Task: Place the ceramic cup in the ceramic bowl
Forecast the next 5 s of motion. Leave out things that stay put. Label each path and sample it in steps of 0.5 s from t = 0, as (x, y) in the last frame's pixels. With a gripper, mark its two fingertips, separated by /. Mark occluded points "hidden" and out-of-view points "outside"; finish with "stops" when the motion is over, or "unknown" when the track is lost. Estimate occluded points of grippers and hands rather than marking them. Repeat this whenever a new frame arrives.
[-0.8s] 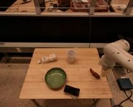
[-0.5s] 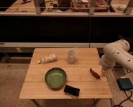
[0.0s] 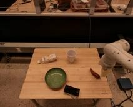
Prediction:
robot's right gripper: (102, 76)/(99, 63) (102, 75)/(99, 63) (102, 76)/(99, 63) (102, 76)/(99, 63) (102, 76)/(99, 63) (100, 72)/(97, 60) (91, 59)/(87, 48) (90, 57)/(86, 46) (83, 58)/(77, 49) (80, 59)/(73, 51) (78, 58)/(71, 51)

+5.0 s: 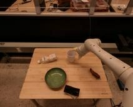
pale translucent cup: (71, 56) (71, 56) (69, 55) (68, 52) (64, 53) (59, 56) (57, 59) (56, 71) (57, 72) (56, 73) (56, 75)
robot's right gripper: (78, 58)/(71, 51) (75, 57)/(71, 53) (72, 58)/(71, 56) (72, 55)/(70, 53) (71, 55)/(69, 53) (65, 61)/(63, 58) (65, 62)/(63, 60) (63, 72)/(60, 70) (64, 73)/(61, 71) (63, 73)/(60, 71) (65, 77)/(56, 72)

